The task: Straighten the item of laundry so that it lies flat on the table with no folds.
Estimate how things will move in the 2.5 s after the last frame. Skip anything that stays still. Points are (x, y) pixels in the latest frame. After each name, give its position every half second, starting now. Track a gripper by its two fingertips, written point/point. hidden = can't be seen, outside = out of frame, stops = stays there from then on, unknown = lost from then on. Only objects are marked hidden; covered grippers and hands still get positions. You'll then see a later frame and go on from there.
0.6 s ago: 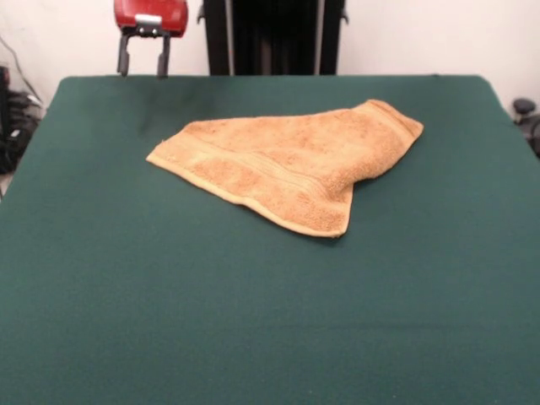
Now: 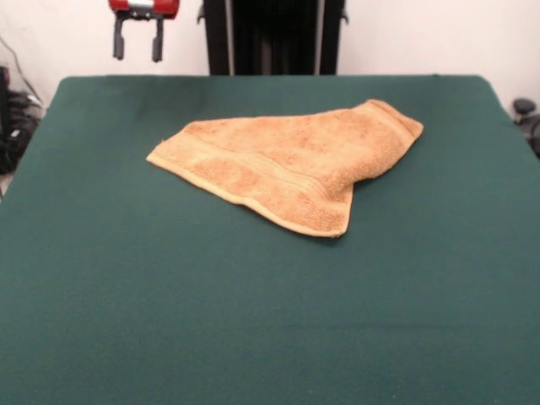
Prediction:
gripper: (154, 58)/(127, 56) (176, 83)/(155, 87) (232, 61)/(220, 73) (274, 48)/(274, 51) outside outside

